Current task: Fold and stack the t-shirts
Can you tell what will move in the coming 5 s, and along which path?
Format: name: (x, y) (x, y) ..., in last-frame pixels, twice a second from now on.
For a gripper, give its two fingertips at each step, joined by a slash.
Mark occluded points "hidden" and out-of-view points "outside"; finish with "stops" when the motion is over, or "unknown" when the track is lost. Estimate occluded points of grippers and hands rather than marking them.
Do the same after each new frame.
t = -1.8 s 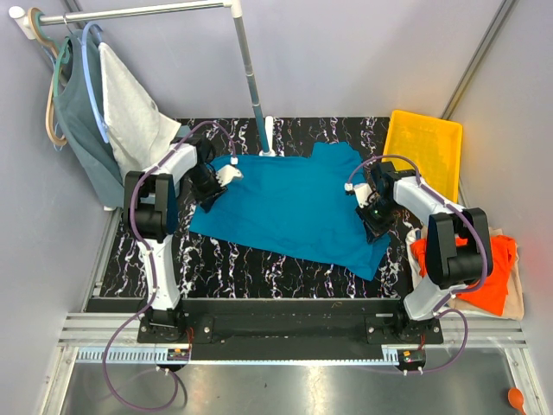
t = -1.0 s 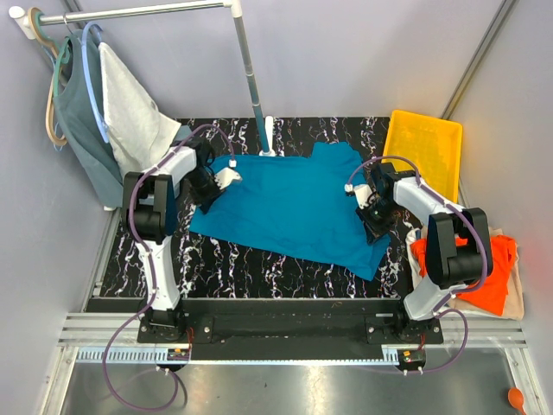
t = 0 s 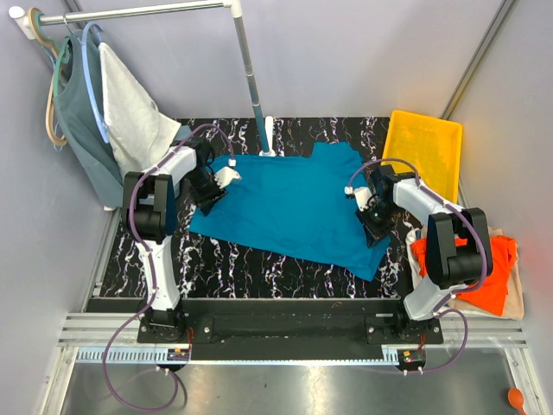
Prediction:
teal t-shirt: (294, 207) (294, 207) (294, 207) (294, 207) (294, 207) (294, 207) (294, 206) (292, 201) (291, 198) stops
left gripper: (202, 213)/(207, 216) (203, 211)/(206, 214) (202, 212)/(205, 214) (203, 210)/(205, 212) (202, 208)/(204, 210) (201, 203)/(203, 205) (194, 205)/(197, 207) (187, 198)/(189, 200) (187, 197)/(189, 199) (190, 193)/(193, 195) (191, 192)/(194, 194)
right gripper: (370, 247)/(376, 242) (369, 248)/(375, 243) (369, 250)/(374, 245) (368, 251)/(372, 248) (368, 252)/(371, 249) (369, 250)/(371, 248) (373, 237)/(376, 236) (379, 216)/(382, 214) (372, 196)/(375, 194) (366, 190)/(369, 188) (365, 187)/(368, 185)

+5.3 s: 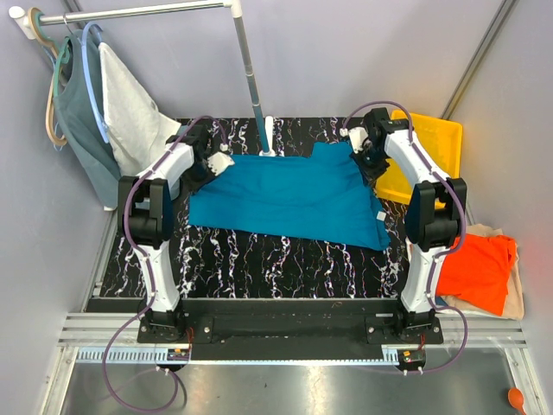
teal t-shirt: (291, 195) (291, 195) (291, 195) (291, 195) (291, 195) (291, 195) (291, 198) (289, 207) (286, 218) (284, 225) (283, 231)
left gripper: (192, 192)/(194, 194) (190, 189)/(198, 196) (191, 205)/(201, 216) (193, 213)/(203, 225) (196, 208)/(205, 220) (199, 205)/(208, 216) (199, 208)/(208, 219) (197, 222)/(205, 233) (199, 238)/(206, 250) (197, 247)/(204, 259) (195, 257)/(201, 269)
right gripper: (365, 185)/(368, 183) (365, 189)/(374, 184) (368, 222)/(380, 214) (371, 240)/(383, 231) (369, 240)/(382, 231) (363, 233)/(375, 224) (359, 233)/(369, 223) (362, 247)/(370, 237) (364, 264)/(372, 253) (366, 273)/(373, 262) (368, 281)/(374, 269)

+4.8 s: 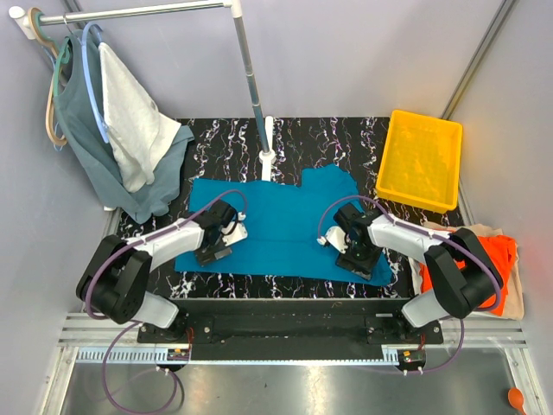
left gripper: (196, 252)/(202, 264) (194, 263)/(200, 275) (200, 249)/(206, 261) (195, 212)/(203, 224) (189, 208)/(197, 219) (182, 203)/(191, 213) (181, 198)/(188, 208) (186, 195)/(192, 201) (190, 196)/(194, 200) (190, 196)/(192, 198) (194, 190)/(196, 192)
right gripper: (367, 278)/(373, 267) (369, 284)/(375, 272) (363, 258)/(370, 247) (350, 189)/(361, 184) (330, 175)/(341, 172) (329, 178)/(340, 175) (331, 177)/(339, 174) (332, 178)/(337, 175) (333, 182)/(337, 181) (334, 185)/(337, 183) (339, 174)/(342, 173)

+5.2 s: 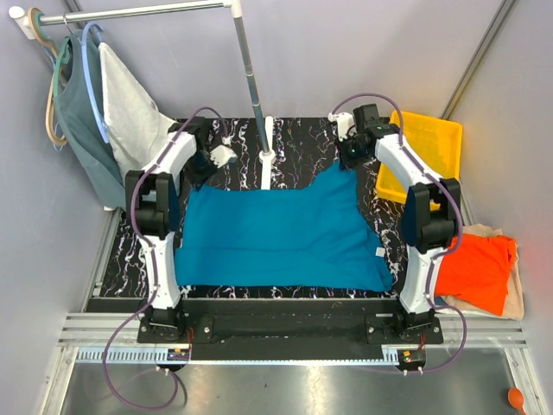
teal t-shirt: (284, 234) (283, 245) (282, 251) stops
left gripper: (196, 188)/(198, 189) (189, 209)/(190, 210) (187, 231)/(189, 232) (188, 252)/(190, 254) (190, 252)/(194, 258) (189, 250)/(193, 257) (190, 248)/(194, 255) (190, 248)/(194, 255) (189, 248)/(194, 255) (188, 248)/(192, 255) (184, 243)/(189, 252)
right gripper: (341, 169)/(344, 169) (349, 206)/(352, 205) (353, 229)/(355, 228) (355, 247)/(358, 245) (358, 263)/(366, 259) (354, 262)/(364, 258) (348, 255)/(356, 251) (349, 260)/(355, 257) (349, 267)/(356, 262) (349, 271)/(357, 264) (355, 249)/(361, 241)

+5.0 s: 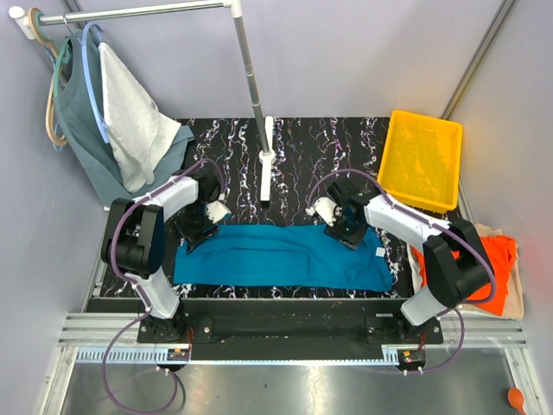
left gripper: (183, 245)/(188, 253) (188, 231)/(195, 240) (214, 227)/(221, 234) (222, 229)/(228, 236) (224, 238)/(229, 246) (221, 243)/(226, 252) (217, 240)/(222, 250) (221, 239)/(226, 248) (230, 247)/(234, 256) (230, 257)/(234, 267) (235, 250)/(238, 259)
right gripper: (354, 249)/(360, 241) (363, 245)/(370, 237) (365, 245)/(371, 237) (365, 245)/(371, 237) (365, 245)/(371, 238) (365, 247)/(371, 239) (365, 249)/(372, 240) (365, 250)/(372, 242) (366, 251)/(372, 243) (369, 250)/(375, 242) (372, 247)/(378, 239)

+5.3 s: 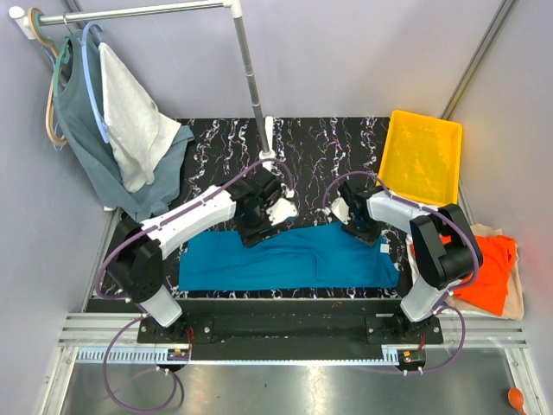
teal t-shirt: (288, 257) (288, 257) (288, 257) (287, 255) (287, 253) (286, 251) (286, 248) (286, 245) (286, 245) (286, 244) (286, 233)
left gripper: (242, 238)/(246, 247) (262, 233)/(267, 242) (266, 239)/(270, 247) (265, 239)/(269, 248) (265, 239)/(268, 248) (264, 239)/(267, 247) (260, 239)/(264, 248) (252, 240)/(256, 250) (239, 243)/(242, 253) (226, 245)/(229, 257) (231, 244)/(233, 257)
right gripper: (372, 246)/(378, 237) (372, 244)/(378, 235) (372, 244)/(378, 235) (371, 243)/(377, 235) (371, 243)/(377, 234) (369, 241)/(375, 232) (366, 231)/(372, 223) (361, 225)/(368, 216) (354, 223)/(363, 213) (348, 221)/(358, 211) (339, 198)/(348, 189)

